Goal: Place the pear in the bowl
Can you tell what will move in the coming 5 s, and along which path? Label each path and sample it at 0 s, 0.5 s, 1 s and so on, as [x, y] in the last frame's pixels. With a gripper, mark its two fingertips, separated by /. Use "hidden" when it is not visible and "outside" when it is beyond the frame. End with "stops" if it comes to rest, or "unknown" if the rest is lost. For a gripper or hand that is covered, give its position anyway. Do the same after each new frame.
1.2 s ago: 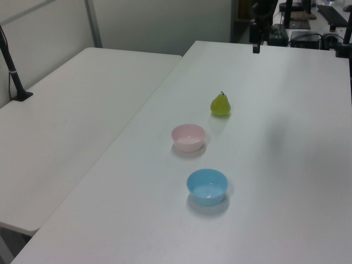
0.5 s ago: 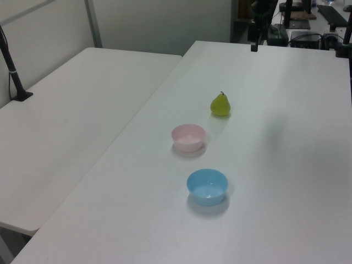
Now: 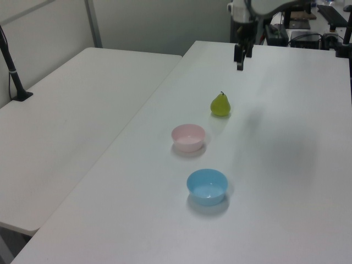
green pear: [221, 105] [221, 105] [221, 105] [219, 102] [215, 91] [206, 87] [195, 110] [189, 127] [189, 134] stops
gripper: [249, 58]/[240, 70] [229, 87]/[223, 100] [221, 101]/[215, 114] [220, 101]/[215, 111] [217, 86]/[212, 94] [208, 80]/[201, 87] [193, 109]/[185, 116] [191, 124]/[183, 132] [191, 119]/[178, 130] [208, 82]/[195, 93] [249, 46]/[241, 54]

